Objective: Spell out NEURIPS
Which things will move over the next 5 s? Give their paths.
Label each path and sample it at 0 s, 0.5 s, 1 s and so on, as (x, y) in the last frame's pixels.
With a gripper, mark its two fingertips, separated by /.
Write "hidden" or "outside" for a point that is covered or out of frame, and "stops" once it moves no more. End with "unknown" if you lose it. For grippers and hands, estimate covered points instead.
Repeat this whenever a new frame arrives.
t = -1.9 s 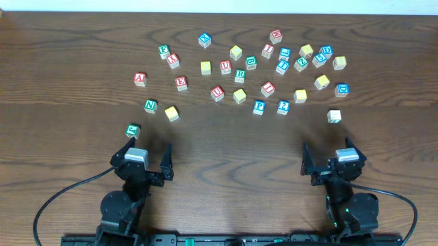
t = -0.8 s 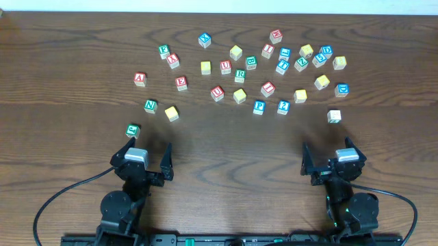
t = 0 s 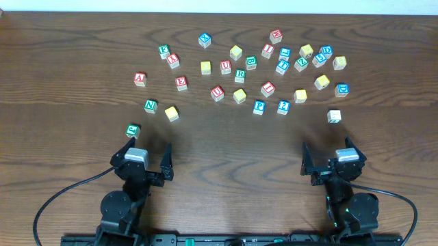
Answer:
robot's left gripper: (135, 139)/(169, 144) (130, 125)/(166, 131) (114, 79)/(154, 81) (126, 82)/(163, 84) (125, 82)/(162, 84) (131, 92)/(164, 93) (127, 96)/(159, 97) (126, 101)/(157, 101) (129, 106)/(159, 105) stops

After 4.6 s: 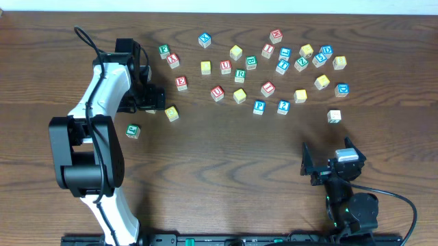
robot's left gripper: (131, 109)/(161, 108) (131, 108)/(161, 107) (132, 109)/(162, 109) (135, 107)/(164, 108) (135, 104)/(164, 106) (137, 108)/(165, 110) (137, 110)/(165, 112) (137, 105)/(164, 107) (139, 105)/(162, 108) (143, 105)/(158, 107) (146, 106)/(155, 107)

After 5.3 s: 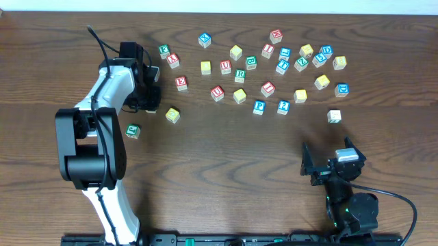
robot's left gripper: (147, 106)/(154, 107) (146, 105)/(153, 106) (133, 90)/(142, 90) (147, 105)/(156, 105) (180, 132)/(188, 133) (178, 140)/(186, 140) (179, 139)/(187, 140) (181, 141)/(189, 141) stops

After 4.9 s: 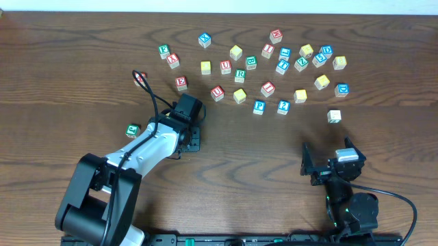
robot's left gripper: (178, 142)/(191, 143) (178, 143)/(191, 143) (176, 137)/(193, 138) (169, 114)/(195, 117) (160, 85)/(194, 86) (149, 61)/(181, 56) (158, 78)/(185, 71) (160, 82)/(187, 75) (162, 85)/(189, 80) (164, 84)/(190, 80) (166, 83)/(191, 79)

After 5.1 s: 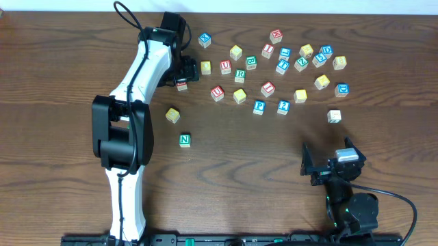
robot's left gripper: (166, 82)/(191, 79) (167, 79)/(192, 76) (167, 89)/(192, 84) (170, 88)/(190, 84) (172, 87)/(187, 84) (176, 87)/(185, 85) (177, 87)/(184, 85) (173, 74)/(181, 72) (175, 82)/(184, 82) (189, 95)/(199, 97) (190, 126)/(200, 127)

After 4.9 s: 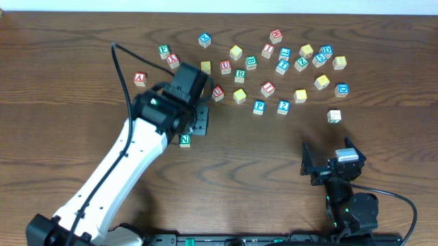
robot's left gripper: (189, 120)/(199, 122) (194, 136)/(203, 137) (192, 142)/(200, 143) (192, 140)/(200, 140) (192, 143)/(200, 143) (194, 142)/(202, 142) (194, 143)/(202, 142) (194, 144)/(203, 144) (195, 142)/(203, 142) (195, 142)/(203, 142) (195, 146)/(203, 146)

